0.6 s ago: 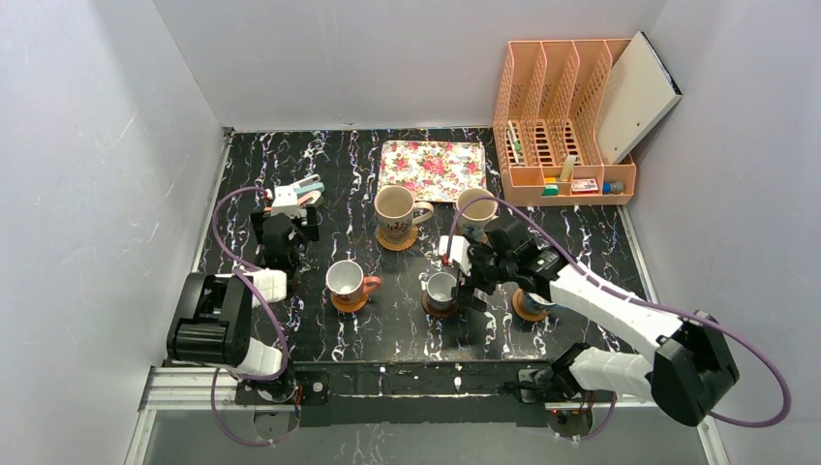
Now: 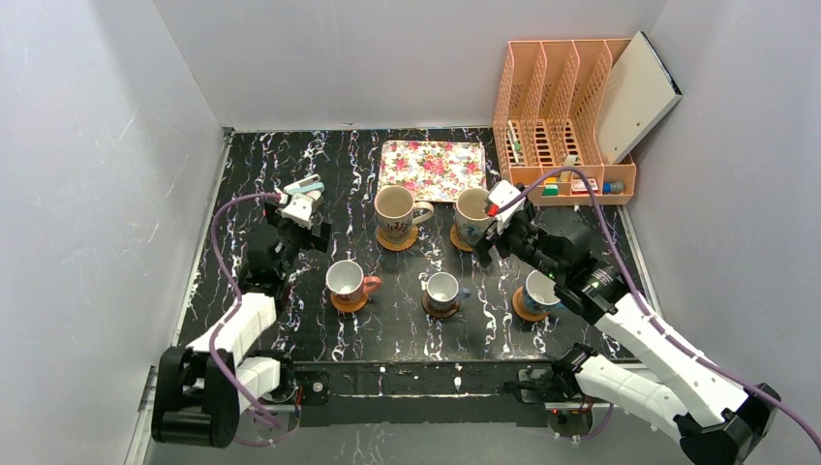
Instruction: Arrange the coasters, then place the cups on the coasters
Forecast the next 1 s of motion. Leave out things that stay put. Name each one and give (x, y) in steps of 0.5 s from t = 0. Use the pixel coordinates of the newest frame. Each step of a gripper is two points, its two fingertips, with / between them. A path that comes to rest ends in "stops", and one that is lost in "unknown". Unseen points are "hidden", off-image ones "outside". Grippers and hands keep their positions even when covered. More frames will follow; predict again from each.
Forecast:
left gripper: (323, 250)/(275, 231) (318, 260)/(287, 224) (336, 280)/(309, 230)
right gripper: (484, 265)/(516, 225) (503, 242)/(540, 204) (503, 255)/(537, 215)

